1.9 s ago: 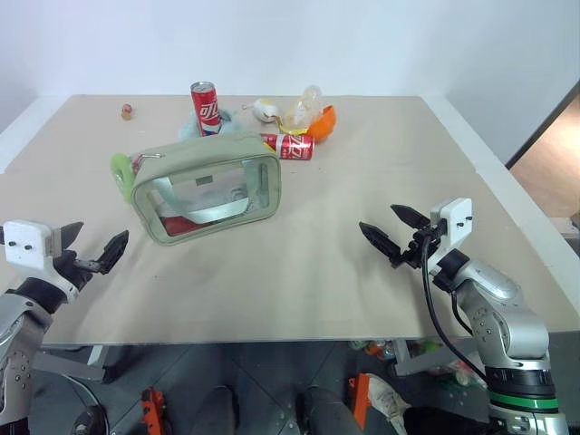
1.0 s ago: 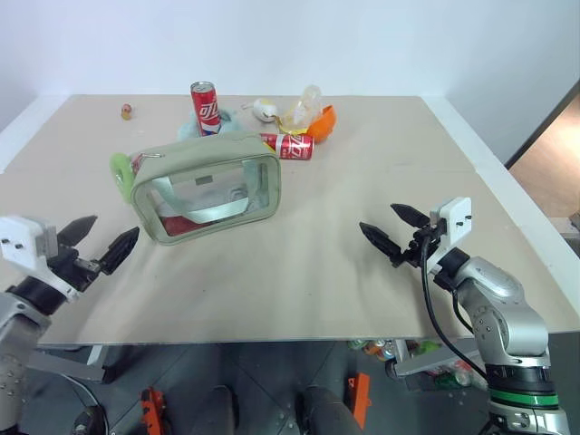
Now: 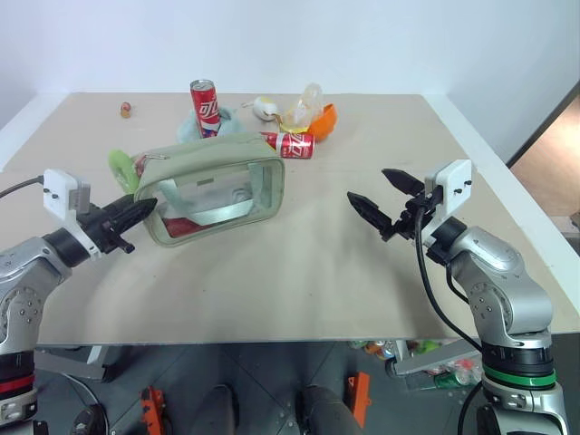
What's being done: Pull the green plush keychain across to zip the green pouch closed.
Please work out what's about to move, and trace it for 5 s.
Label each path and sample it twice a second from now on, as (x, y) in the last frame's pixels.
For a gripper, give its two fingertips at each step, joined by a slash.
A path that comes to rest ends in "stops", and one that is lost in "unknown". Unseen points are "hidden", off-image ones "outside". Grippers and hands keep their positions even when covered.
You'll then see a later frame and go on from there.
green pouch with clear window: (210, 188) (238, 191) (271, 202) (282, 208) (280, 208) (278, 208) (274, 208) stops
green plush keychain: (124, 171) (154, 164) (188, 170) (198, 171) (199, 172) (200, 171) (196, 167) (243, 132) (289, 165) (281, 196) (273, 206)
left gripper: (143, 195)/(157, 199) (170, 190)/(181, 194) (203, 197)/(210, 201) (211, 194)/(223, 210) (191, 178)/(213, 206) (156, 171)/(182, 188) (183, 167)/(197, 180) (231, 133)/(239, 144) (277, 150)/(281, 173) (227, 160)/(242, 192) (194, 173)/(217, 200)
right gripper: (382, 170)/(347, 192) (354, 189)/(335, 226) (352, 191)/(336, 235) (359, 178)/(339, 217) (346, 186)/(335, 204) (343, 193)/(335, 202) (339, 195)/(331, 203) (341, 198)/(333, 206) (342, 198)/(333, 207) (339, 197)/(330, 205) (337, 197)/(328, 205)

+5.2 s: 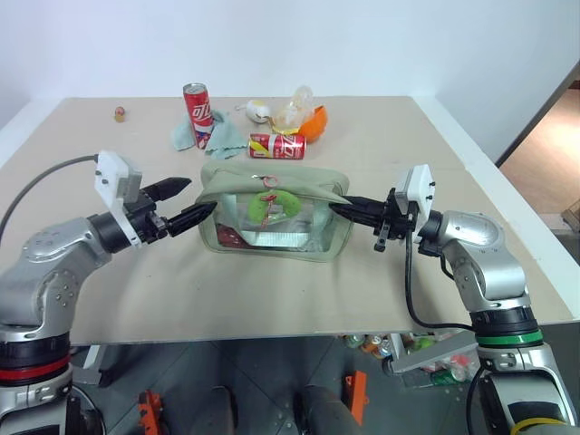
green pouch with clear window: (275, 210) (277, 210) (281, 209) (284, 208) (284, 208) (286, 208) (288, 207) (293, 204) (297, 204) (301, 204) (298, 199)
green plush keychain: (274, 206) (275, 203) (281, 201) (287, 201) (287, 200) (285, 199) (282, 197) (290, 189) (331, 173) (372, 158) (377, 204)
left gripper: (191, 180)/(217, 203) (202, 188)/(216, 198) (214, 189)/(220, 192) (219, 189)/(226, 191) (219, 190)/(225, 193) (221, 191)/(227, 194) (224, 192)/(231, 195) (229, 192)/(235, 195) (230, 193)/(237, 195) (232, 193)/(238, 196) (229, 188)/(235, 190)
right gripper: (337, 197)/(328, 205) (343, 177)/(328, 202) (319, 175)/(299, 213) (296, 194)/(276, 230) (309, 200)/(288, 233) (309, 198)/(292, 224) (300, 194)/(288, 209) (305, 181)/(297, 188) (346, 160)/(339, 169) (387, 140)/(381, 150) (385, 195)/(382, 201)

